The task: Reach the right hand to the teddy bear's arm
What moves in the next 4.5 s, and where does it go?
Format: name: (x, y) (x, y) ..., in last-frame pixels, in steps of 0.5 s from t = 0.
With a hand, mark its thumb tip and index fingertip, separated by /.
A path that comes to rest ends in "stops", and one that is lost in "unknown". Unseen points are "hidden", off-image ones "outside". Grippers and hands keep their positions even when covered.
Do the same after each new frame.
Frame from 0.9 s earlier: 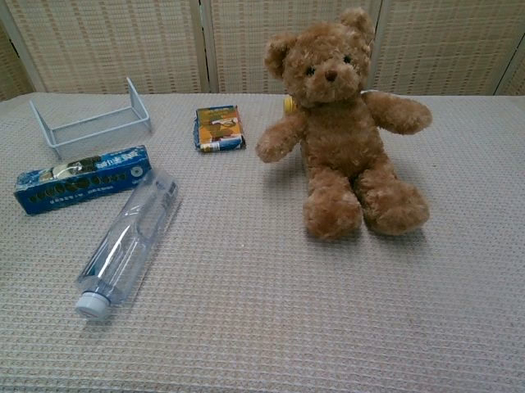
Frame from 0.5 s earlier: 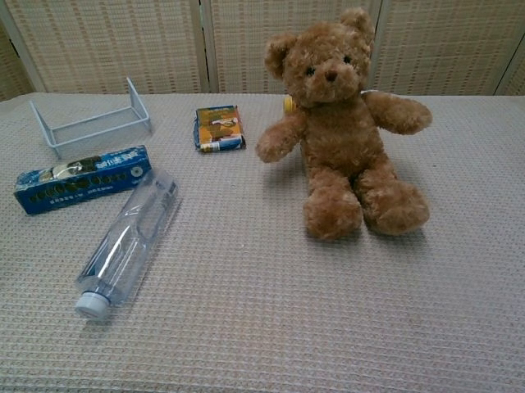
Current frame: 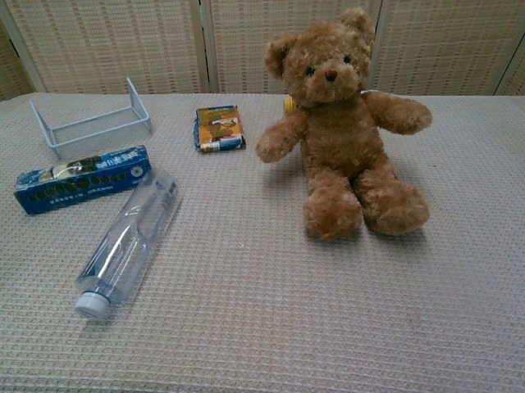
right robot hand: outside (475, 133)/(461, 81) (456, 131)/(443, 83) (415, 143)/(404, 98) (405, 136)/(403, 99) (408, 140)/(406, 104) (410, 139)/(407, 104) (411, 136)/(407, 100) (410, 135)/(406, 99) (408, 133)/(405, 96)

